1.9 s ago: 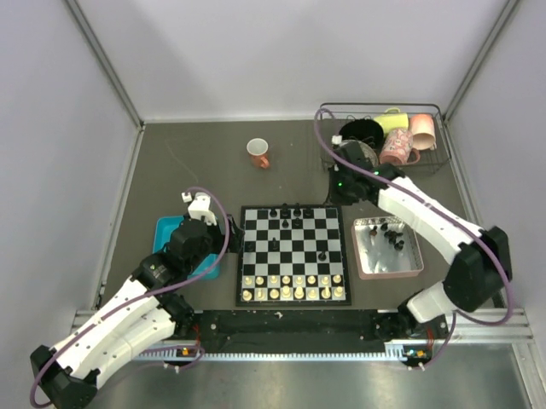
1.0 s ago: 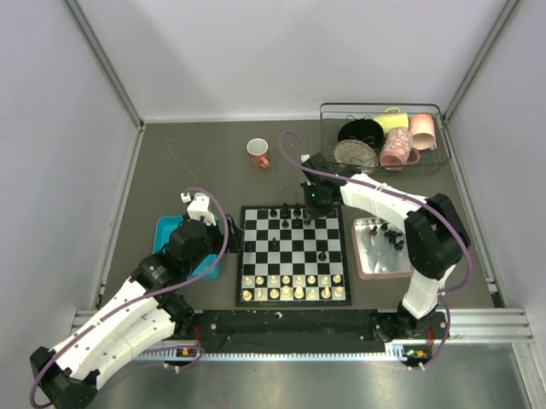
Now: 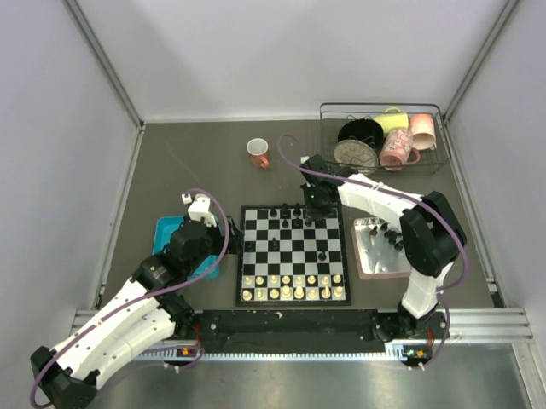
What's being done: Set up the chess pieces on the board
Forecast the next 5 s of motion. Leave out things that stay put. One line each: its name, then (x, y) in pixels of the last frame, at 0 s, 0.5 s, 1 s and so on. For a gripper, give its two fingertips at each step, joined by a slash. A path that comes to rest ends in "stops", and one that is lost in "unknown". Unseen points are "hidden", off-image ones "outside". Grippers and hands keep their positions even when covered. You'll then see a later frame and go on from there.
black pawn: (374, 231) (374, 231) (374, 231) (373, 231) (372, 231) (370, 228) (365, 222) hidden hidden (292, 249) (291, 250)
robot's left gripper: (217, 231)/(242, 232) (217, 230)/(241, 232) (217, 231)/(241, 233) (217, 231)/(241, 233) (217, 231)/(242, 233) (217, 231)/(242, 233) (223, 219)/(247, 222) (253, 216)/(267, 224) (273, 235)/(280, 242) (283, 238)/(286, 243) (287, 242)/(289, 244)
robot's right gripper: (308, 220)/(310, 220) (304, 219)/(314, 218) (365, 216)/(376, 220) (368, 229)/(378, 233) (370, 227)/(377, 229) (371, 227)/(376, 228) (351, 219)/(356, 219) (296, 246)/(300, 241) (293, 252)/(295, 246) (291, 256)/(293, 250) (290, 257)/(292, 251)

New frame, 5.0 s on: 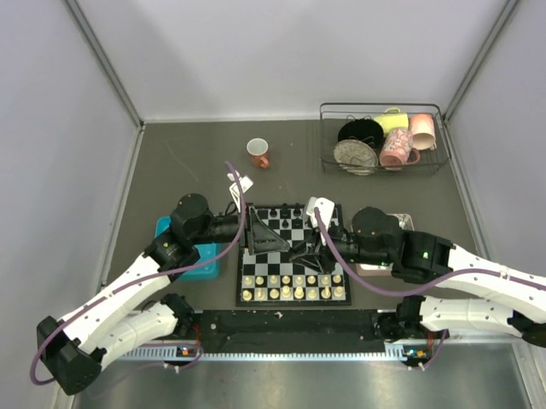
robot's left gripper: (287, 242)/(290, 245) (291, 247)/(293, 249) (293, 248)/(293, 248) (277, 231)/(277, 231) (254, 209)/(254, 209) (264, 212)/(264, 212) (273, 207)/(273, 207) (276, 211)/(276, 211) (275, 215)/(275, 215) stops
robot's right gripper: (290, 257)/(292, 251) (290, 258)/(292, 253) (290, 259)/(293, 250) (298, 250)/(312, 226) (306, 243)/(324, 225) (316, 243)/(335, 226) (318, 244)/(337, 227) (324, 243)/(344, 227) stops

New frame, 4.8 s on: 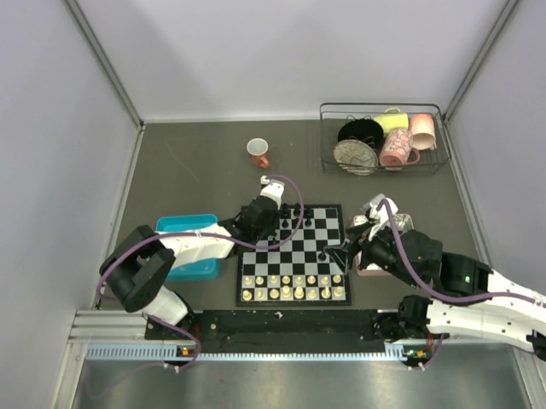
robot's left gripper: (273, 219)/(273, 219) (274, 219)/(274, 219) (274, 219)/(274, 219) (270, 218)/(277, 221) (268, 219)/(274, 221) (271, 220)/(276, 222) (271, 220)/(277, 223) (266, 214)/(276, 217) (255, 198)/(268, 201) (252, 205)/(264, 209) (251, 209)/(263, 212)
robot's right gripper: (325, 246)/(345, 230) (325, 246)/(345, 230) (325, 247)/(344, 231) (324, 248)/(344, 231) (324, 248)/(344, 232) (324, 248)/(344, 232) (324, 248)/(344, 232) (328, 238)/(352, 226) (376, 212)/(396, 218) (389, 232)/(404, 240) (399, 238)/(409, 246)

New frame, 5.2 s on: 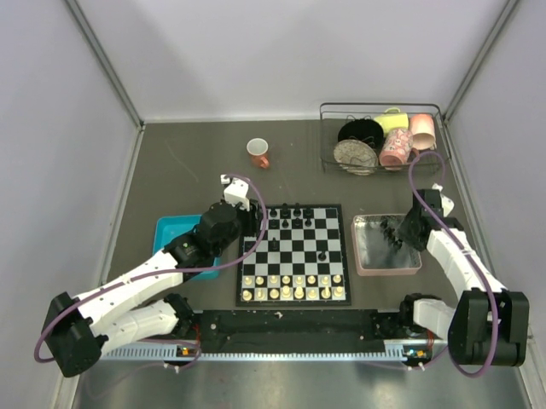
black rook: (398, 243) (398, 244) (398, 243) (397, 242) (394, 228) (382, 205) (358, 206) (334, 207) (332, 209) stops
robot's left gripper: (251, 209)/(263, 213) (250, 209)/(262, 213) (250, 210)/(262, 213) (249, 209)/(261, 213) (249, 210)/(261, 213) (241, 210)/(253, 212) (234, 210)/(248, 212) stops
robot's right gripper: (400, 236)/(410, 243) (401, 238)/(405, 240) (398, 236)/(406, 241) (399, 237)/(403, 240) (402, 236)/(404, 238) (362, 185)/(365, 186) (335, 199)/(338, 199) (331, 203)/(334, 203) stops

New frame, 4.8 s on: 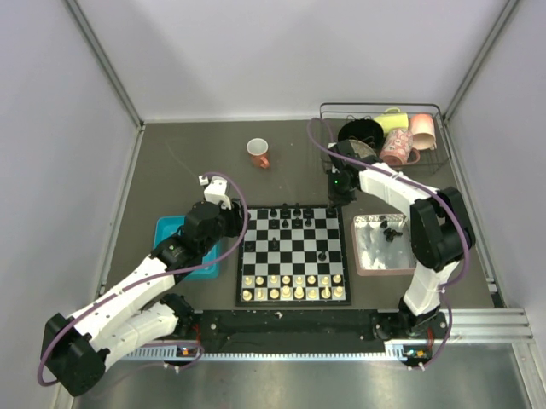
black pawn: (390, 238) (390, 238) (390, 238) (390, 238) (390, 238) (389, 238) (392, 233) (373, 222) (339, 219) (334, 220) (332, 221)
robot's right gripper: (330, 206)/(333, 206) (326, 208)/(336, 208) (356, 196)/(369, 198) (390, 228)/(401, 234) (388, 234)/(393, 237) (390, 234)/(395, 236) (392, 231)/(394, 232) (363, 199)/(364, 200) (339, 214)/(341, 214) (334, 215)/(335, 215) (331, 218)/(333, 219)

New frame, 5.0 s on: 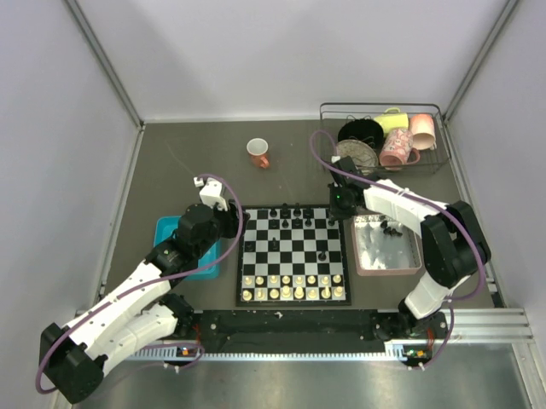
black pawn: (397, 233) (397, 233) (397, 233) (397, 233) (397, 233) (397, 233) (397, 233) (394, 236) (395, 245) (404, 253) (409, 254)
black pawn: (387, 231) (387, 231) (387, 231) (387, 231) (387, 231) (387, 230) (387, 229) (384, 225) (366, 201) (321, 209) (320, 217)
robot's right gripper: (331, 218)/(333, 219) (331, 218)/(333, 218) (330, 218)/(336, 219) (329, 212)/(339, 213) (388, 211)/(398, 215) (388, 225)/(394, 228) (389, 225)/(392, 227) (392, 223)/(393, 223) (358, 189)/(359, 189) (320, 204)/(321, 203) (319, 211)/(320, 211)

